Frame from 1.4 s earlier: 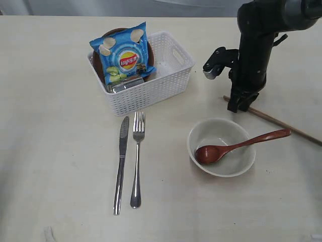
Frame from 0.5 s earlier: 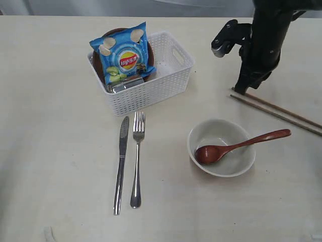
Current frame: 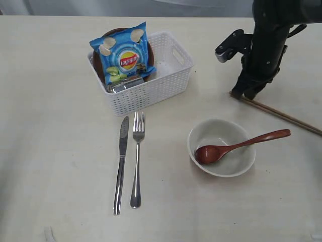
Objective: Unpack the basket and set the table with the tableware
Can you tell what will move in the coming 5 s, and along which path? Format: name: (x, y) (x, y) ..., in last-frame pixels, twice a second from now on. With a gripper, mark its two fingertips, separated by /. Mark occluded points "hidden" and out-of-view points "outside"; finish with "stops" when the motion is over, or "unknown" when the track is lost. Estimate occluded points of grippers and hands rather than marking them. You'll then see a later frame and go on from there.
wooden chopstick: (279, 113) (280, 112) (281, 111) (282, 110) (281, 110) (281, 110) (281, 111) (280, 114) (281, 116) (283, 113) (296, 85)
wooden chopstick: (279, 115) (279, 116) (280, 116) (280, 116) (280, 116) (279, 115) (279, 115) (280, 117) (249, 135) (228, 146) (228, 146)
robot's right gripper: (249, 98)/(259, 88) (251, 98)/(255, 94) (248, 97)/(252, 92) (246, 100)/(256, 89) (246, 100)/(256, 89) (245, 99)/(255, 89) (247, 97)/(252, 92) (246, 101)/(251, 96) (246, 101)/(247, 99) (248, 92)/(250, 90) (272, 70)/(274, 68)

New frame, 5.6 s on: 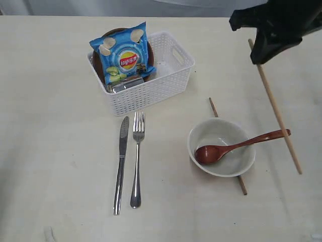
wooden chopstick: (275, 107) (228, 172) (220, 168) (220, 166) (220, 165) (220, 165) (220, 165) (220, 165) (220, 165) (217, 162) (216, 161)
wooden chopstick: (228, 146) (228, 146) (228, 146) (228, 146) (228, 146) (228, 146) (228, 146) (228, 146) (228, 146) (227, 146) (244, 144)
robot's right gripper: (254, 61)/(257, 61) (213, 116)/(216, 116) (208, 119)/(211, 119) (205, 118)/(210, 118) (198, 109)/(217, 110) (262, 107)/(275, 107) (300, 182)/(318, 181) (252, 192)/(267, 195) (242, 189)/(263, 191) (234, 190)/(256, 191) (251, 196)/(253, 196)

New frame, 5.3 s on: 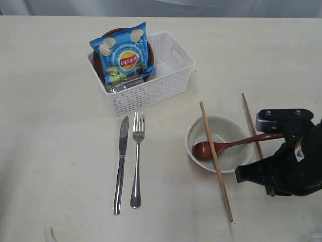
wooden chopstick: (257, 143) (252, 123) (246, 103) (241, 83) (236, 92) (227, 83) (279, 78) (313, 102) (302, 137) (288, 154) (278, 160)
robot's right gripper: (271, 190)/(274, 190) (279, 155)/(282, 155) outside outside (302, 52)/(300, 49) (282, 38)/(279, 35) outside outside outside outside (306, 124)/(304, 124)

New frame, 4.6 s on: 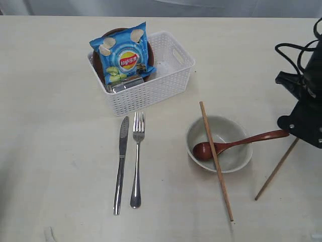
wooden chopstick: (285, 157) (277, 160) (267, 151) (257, 142) stops
red-brown wooden spoon: (237, 144) (234, 139) (231, 137) (228, 135) stops
robot's right gripper: (321, 110)/(319, 109) (306, 124)/(304, 123) (315, 123)/(297, 105) outside (316, 133)/outside (287, 120)/(306, 141) (281, 117)/(298, 136) (287, 126)/(287, 127) (287, 125)/(287, 125) (286, 124)/(289, 127) (285, 120)/(291, 125)

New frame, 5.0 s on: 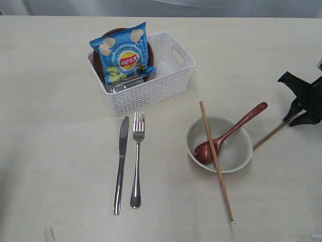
wooden chopstick: (216, 161) (216, 161) (216, 161) (216, 161) (216, 161) (216, 161) (210, 127) (201, 86) (193, 75) (190, 75) (190, 75)
wooden chopstick: (258, 145) (270, 146) (303, 153) (307, 137) (257, 145) (227, 162) (231, 159) (232, 156) (226, 158) (205, 165) (196, 165)
robot's right gripper: (285, 120)/(291, 125) (287, 124)/(289, 125) (311, 111)/(314, 112) (298, 87)/(301, 88) (236, 91)/(239, 91) (215, 113)/(217, 113) (216, 118)/(217, 118) (216, 112)/(217, 112) (210, 109)/(221, 110) (198, 80)/(217, 81) (189, 62)/(206, 65)

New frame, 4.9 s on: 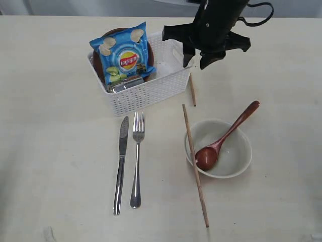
wooden chopstick: (190, 75) (190, 75) (190, 75) (190, 75) (190, 75) (190, 75) (190, 74) (193, 69) (200, 58) (217, 43) (238, 127)
white plastic basket: (142, 74) (141, 74) (136, 74) (124, 74) stops
robot's right gripper: (184, 64)/(202, 66) (199, 74)/(215, 76) (184, 85)/(200, 85) (185, 93)/(200, 93) (196, 93)/(211, 91) (191, 85)/(207, 81) (190, 94)/(205, 90) (197, 94)/(199, 93) (204, 78)/(206, 77) (223, 62)/(225, 62) (246, 132)/(249, 132)

